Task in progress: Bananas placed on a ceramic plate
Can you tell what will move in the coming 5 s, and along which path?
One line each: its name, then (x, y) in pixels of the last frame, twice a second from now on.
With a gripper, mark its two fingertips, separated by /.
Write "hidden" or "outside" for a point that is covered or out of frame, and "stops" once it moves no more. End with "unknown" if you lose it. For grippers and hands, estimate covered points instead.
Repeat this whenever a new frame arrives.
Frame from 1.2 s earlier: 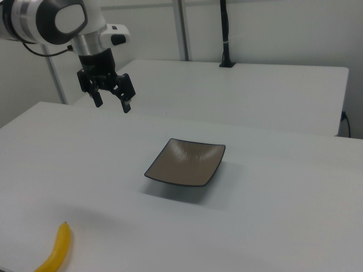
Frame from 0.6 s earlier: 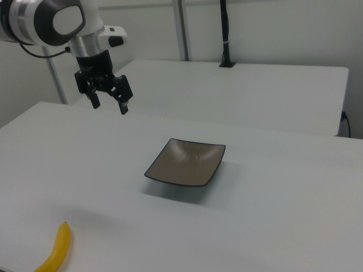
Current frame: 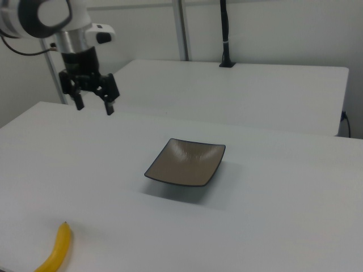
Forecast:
yellow banana: (57, 253) (57, 253) (57, 253) (57, 253) (57, 253) (57, 253) (57, 253) (56, 254) (56, 253) (64, 211) (72, 169)
gripper: (110, 114)/(83, 110) (68, 130)/(34, 127) (55, 172)/(21, 168) (69, 204)/(37, 200) (72, 233)/(41, 230) (75, 247)/(45, 245) (73, 251)/(44, 249) (67, 258)/(50, 257) (65, 256)/(54, 255) (63, 196)/(52, 196) (70, 145)/(59, 144)

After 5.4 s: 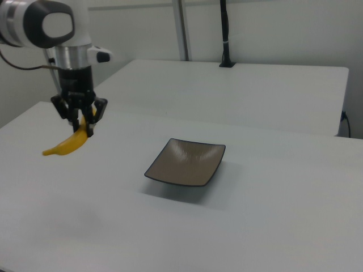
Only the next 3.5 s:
yellow banana: (78, 137) (123, 131) (151, 139) (172, 152) (186, 161) (190, 162) (193, 162) (196, 163)
gripper: (90, 137)/(79, 136) (139, 127)/(128, 125) (170, 132)/(160, 130) (194, 149)/(184, 148) (199, 159)/(190, 157) (207, 157)/(188, 152) (194, 129)/(167, 122) (137, 104)/(111, 94)

